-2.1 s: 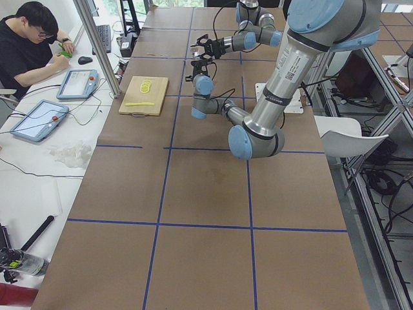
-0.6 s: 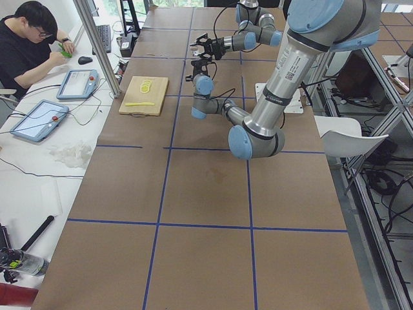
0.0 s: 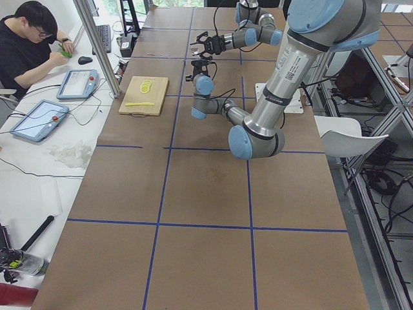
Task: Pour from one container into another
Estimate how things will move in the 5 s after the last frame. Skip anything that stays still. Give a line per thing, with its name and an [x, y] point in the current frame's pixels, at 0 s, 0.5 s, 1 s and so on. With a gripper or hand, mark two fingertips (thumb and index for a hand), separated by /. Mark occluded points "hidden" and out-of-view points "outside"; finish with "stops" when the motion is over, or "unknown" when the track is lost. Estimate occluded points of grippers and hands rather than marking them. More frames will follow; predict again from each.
steel jigger: hidden hidden hidden hidden hidden [192, 78] [188, 93] [183, 109] [187, 120] [193, 129] [197, 136]
small clear glass cup: [196, 49] [198, 44] [200, 41] stops
robot's left gripper: [194, 77]/[197, 77] [194, 77]/[197, 77] [194, 77]/[197, 77] [194, 76]/[197, 76] [194, 75]/[198, 74] [191, 83]/[195, 83] [189, 99]/[192, 97] [180, 114]/[183, 111] [186, 133]/[188, 129] [191, 138]/[192, 134] [192, 144]/[193, 141]
robot's right gripper: [190, 54]/[188, 44] [193, 48]/[191, 40] stops

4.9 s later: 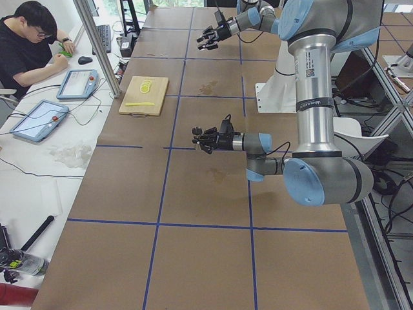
steel jigger: [197, 136] [197, 138] [197, 140] [197, 142] [200, 143] [202, 144] [204, 145] [206, 145] stops
robot's left gripper: [192, 142]/[193, 138] [191, 148]/[192, 145] [190, 145]/[190, 141] [191, 146]/[192, 143] [195, 147]/[195, 143] [197, 149]/[198, 145] [199, 149]/[200, 146] [202, 148]/[203, 145] stops

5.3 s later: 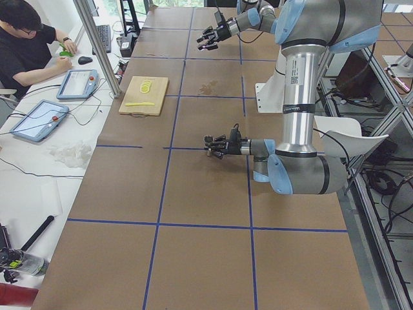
hand on the left: [65, 57]/[70, 59] [57, 52]/[58, 52] [48, 47]/[46, 45] [43, 44]/[41, 41] [38, 42]/[38, 38] [37, 40]/[40, 36] [34, 37]/[36, 33] [24, 32]/[22, 29] [15, 27]/[7, 24] [14, 28]/[6, 27] [15, 28]/[7, 29]
hand on the right: [68, 50]/[72, 54] [69, 47]/[74, 49] [70, 44]/[75, 44] [70, 44]/[75, 43] [70, 44]/[75, 43] [70, 44]/[75, 44] [70, 45]/[75, 45] [70, 46]/[75, 47] stops
robot's left gripper: [204, 148]/[205, 145] [205, 148]/[206, 145] [205, 149]/[206, 146] [205, 149]/[206, 145] [205, 152]/[208, 144] [206, 152]/[210, 138] [206, 148]/[210, 133] [205, 143]/[210, 129] [206, 140]/[214, 128] [197, 141]/[209, 133] [176, 156]/[191, 152]

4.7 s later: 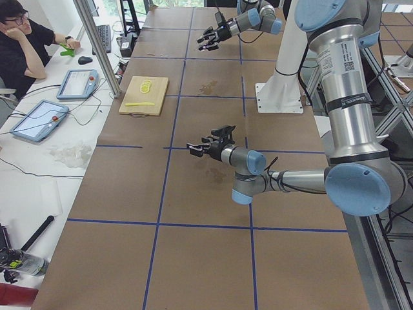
small clear glass cup: [203, 44] [203, 44] [203, 45] [203, 45] [203, 45] [203, 45] [203, 45] [203, 45] [204, 47] [204, 49] [205, 52]
robot's left gripper: [187, 145]/[201, 140] [168, 167]/[184, 163] [122, 179]/[144, 177] [113, 221]/[138, 212] [141, 257]/[160, 237] [168, 232]/[178, 208] [171, 226]/[180, 201] [170, 225]/[178, 201] stops
robot's right gripper: [196, 48]/[195, 42] [196, 49]/[195, 42] [197, 49]/[195, 43] [197, 49]/[195, 43] [197, 49]/[195, 43] [197, 49]/[195, 43] [197, 49]/[195, 43] [197, 49]/[196, 43] [198, 50]/[197, 45] [200, 51]/[199, 46] [199, 55]/[199, 50]

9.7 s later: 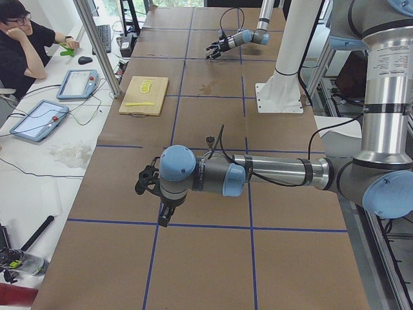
robot's left gripper: [166, 221]/[177, 198] [166, 221]/[176, 197] [166, 221]/[176, 197] [166, 221]/[176, 197] [166, 220]/[177, 197] [166, 221]/[177, 197] [167, 221]/[177, 198] [166, 222]/[177, 199] [168, 224]/[178, 201] [170, 226]/[180, 202] [172, 227]/[182, 204]
robot's right gripper: [205, 58]/[205, 51] [204, 54]/[203, 47] [203, 52]/[202, 44] [194, 46]/[193, 39] [188, 31]/[186, 23] [193, 10]/[190, 4] [203, 2]/outside [211, 5]/outside stops

